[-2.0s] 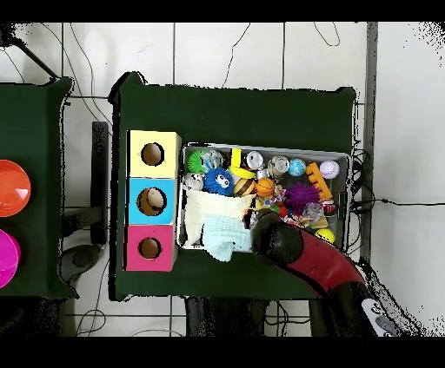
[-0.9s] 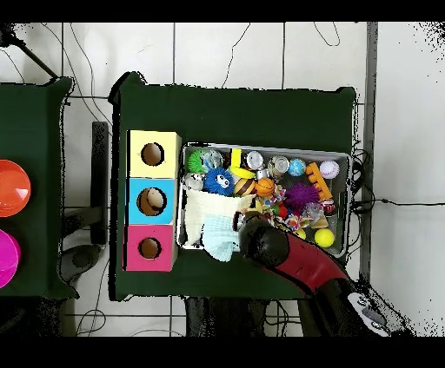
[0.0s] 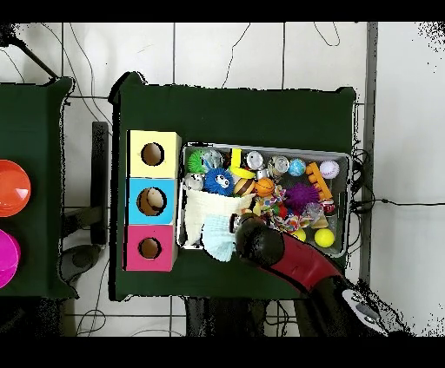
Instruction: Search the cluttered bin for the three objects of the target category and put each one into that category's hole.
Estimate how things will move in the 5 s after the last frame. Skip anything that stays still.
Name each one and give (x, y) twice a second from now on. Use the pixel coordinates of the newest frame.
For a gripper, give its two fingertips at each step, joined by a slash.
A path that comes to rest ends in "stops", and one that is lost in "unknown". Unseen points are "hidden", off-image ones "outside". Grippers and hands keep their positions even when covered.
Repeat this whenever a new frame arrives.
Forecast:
gripper: (239, 217)/(252, 218) (244, 214)/(257, 215) (254, 214)/(267, 216) (264, 213)/(277, 215) (262, 212)/(275, 215) (254, 211)/(267, 213) stops

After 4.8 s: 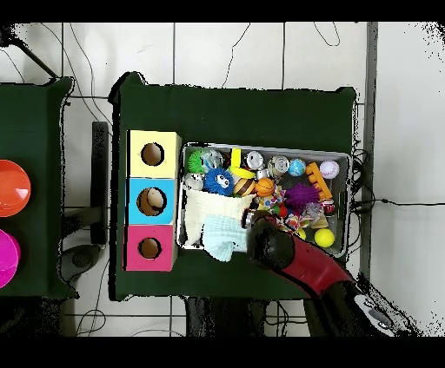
gripper: (252, 211)/(265, 213) (259, 213)/(259, 213) (259, 213)/(259, 213) (255, 212)/(255, 212) (252, 215)/(252, 215) (252, 218)/(252, 218) (253, 220)/(253, 220) (254, 221)/(254, 221) (254, 224)/(254, 224) (245, 222)/(245, 222) (232, 206)/(232, 206)

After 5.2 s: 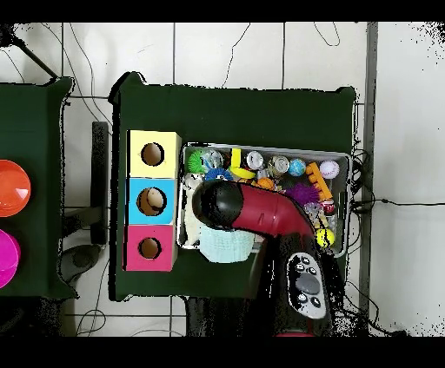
gripper: (226, 197)/(226, 197) (215, 184)/(215, 184) (220, 192)/(220, 192) (234, 198)/(234, 198) (245, 207)/(245, 207) (243, 217)/(243, 217) (242, 226)/(242, 226) (242, 229)/(242, 229) (242, 229)/(242, 229) (241, 229)/(241, 229) (236, 228)/(236, 228)

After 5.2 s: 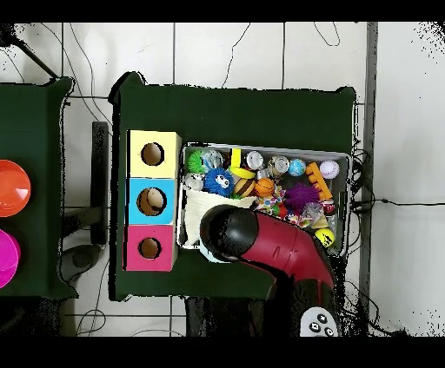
gripper: (235, 228)/(235, 228) (234, 225)/(234, 225) (227, 224)/(227, 224) (219, 229)/(219, 229) (217, 231)/(217, 231) (210, 231)/(210, 231) (199, 229)/(199, 229) (194, 229)/(194, 229) (186, 229)/(186, 229) (177, 230)/(177, 230) (172, 231)/(172, 231)

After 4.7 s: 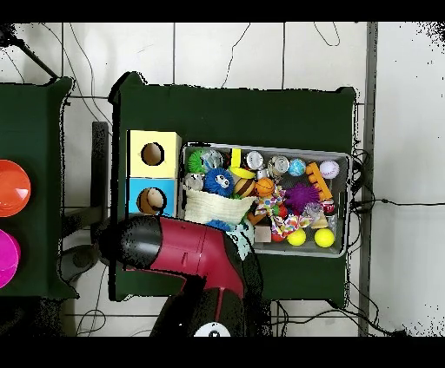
yellow plush toy: hidden hidden hidden hidden hidden hidden (163, 244) (159, 255) (158, 261) stops
gripper: (174, 231)/(174, 231) (172, 232)/(172, 232) (172, 236)/(172, 236) (169, 240)/(169, 240) (168, 244)/(168, 244) (168, 244)/(168, 244) (167, 242)/(167, 242) (163, 253)/(163, 253) (160, 262)/(160, 262) stops

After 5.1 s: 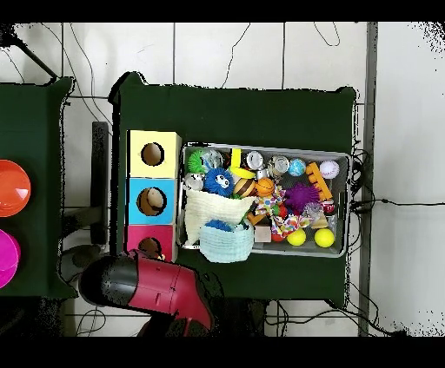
yellow plush toy: (159, 261) (159, 261) (157, 260) (155, 260) (154, 260) (154, 260) (154, 260) (154, 260) (154, 260) (155, 260) (151, 250)
gripper: (160, 261)/(160, 261) (160, 261)/(160, 261) (159, 260)/(159, 260) (156, 261)/(156, 261) (156, 261)/(156, 261) (156, 261)/(156, 261) (156, 261)/(156, 261) (156, 261)/(156, 261) (157, 260)/(157, 260) (156, 260)/(158, 261) (151, 257)/(164, 264)

